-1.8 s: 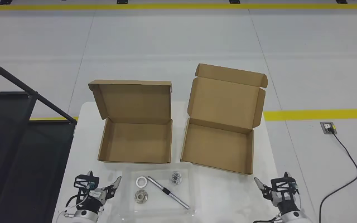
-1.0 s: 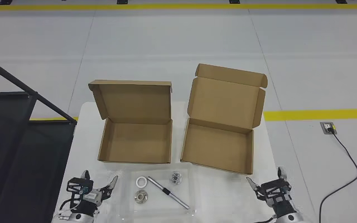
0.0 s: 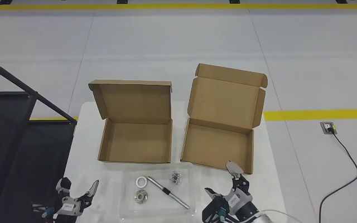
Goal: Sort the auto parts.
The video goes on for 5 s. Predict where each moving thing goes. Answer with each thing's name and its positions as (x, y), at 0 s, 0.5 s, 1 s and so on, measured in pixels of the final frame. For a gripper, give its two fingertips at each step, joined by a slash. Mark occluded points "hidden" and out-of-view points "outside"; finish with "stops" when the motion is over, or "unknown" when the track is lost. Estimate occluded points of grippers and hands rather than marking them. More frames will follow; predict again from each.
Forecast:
round silver hub: (176, 178) (176, 178) (176, 178) (176, 178) hidden (176, 178) hidden hidden hidden (172, 178) (176, 159)
robot's left gripper: (60, 180)/(99, 182) (58, 179)/(97, 181) (53, 181)/(92, 181) stops
robot's right gripper: (204, 192)/(230, 161) (175, 209)/(174, 174) (156, 208)/(155, 167) (159, 204)/(160, 165) (164, 205)/(171, 168) (169, 199)/(177, 169) (168, 197)/(179, 167) (168, 194)/(181, 165) (169, 187)/(177, 170) (166, 189)/(172, 174) (169, 173)/(177, 155)

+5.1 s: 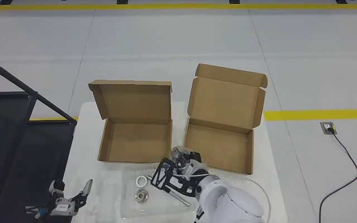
round silver hub: (177, 154) (183, 149) (187, 145) (192, 142) (196, 138) (200, 139) (203, 140) stops
robot's right gripper: (172, 166)/(181, 148) (178, 160)/(187, 143) (183, 143)/(194, 129) (192, 151)/(198, 133) (195, 147)/(200, 131) (197, 142)/(205, 131) (199, 144)/(208, 134) (198, 144)/(206, 135) (198, 147)/(207, 137) (189, 149)/(207, 127) (170, 193)/(182, 154)

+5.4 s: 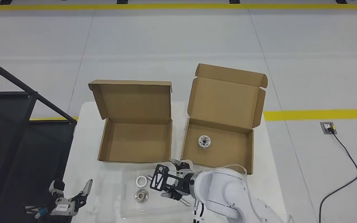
metal rod with black band: (168, 191) (168, 191) hidden hidden hidden hidden (166, 172) (176, 155) (196, 148) (216, 140) (231, 135)
robot's right gripper: (162, 199)/(174, 160) (154, 202)/(165, 170) (155, 203)/(170, 175) (160, 196)/(168, 182) (162, 194)/(166, 187) (158, 185)/(159, 185) (152, 164)/(153, 163) (168, 155)/(169, 154) (182, 145)/(183, 144) (207, 136)/(208, 135) (224, 126)/(224, 125)

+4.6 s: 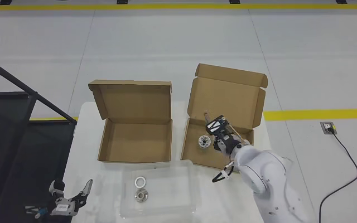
metal rod with black band: (220, 139) (231, 137) (230, 145) (228, 148) (225, 148) stops
robot's right gripper: (212, 134)/(212, 133) (223, 127)/(223, 127) (226, 140)/(227, 139) (224, 144)/(225, 144) (218, 147)/(227, 141) (203, 144)/(226, 127) (177, 176)/(193, 142) (155, 205)/(159, 167) (141, 210)/(143, 173) (141, 204)/(142, 179) (139, 208)/(139, 187)

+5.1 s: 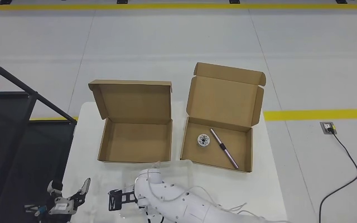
steel flange: hidden hidden hidden hidden (133, 182) (130, 175) (130, 164) (130, 153) (123, 146) (117, 141) (136, 142)
robot's right gripper: (139, 208)/(139, 187) (140, 205)/(140, 189) (139, 200)/(139, 192) (135, 192)/(135, 187) (134, 186)/(134, 181) (130, 182)/(130, 176) (119, 181)/(120, 175) (117, 162)/(118, 155) (132, 152)/(132, 144) (113, 144)/(114, 138) (131, 143)/(133, 139)

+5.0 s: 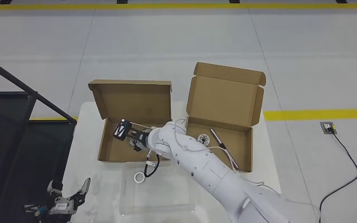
steel flange: (136, 142) hidden hidden hidden hidden hidden (158, 150) stops
robot's right gripper: (131, 143)/(133, 139) (135, 146)/(138, 142) (151, 149)/(153, 145) (153, 152)/(156, 147) (144, 153)/(151, 142) (123, 157)/(129, 142) (117, 169)/(120, 149) (138, 199)/(135, 170) (137, 193)/(139, 171) stops

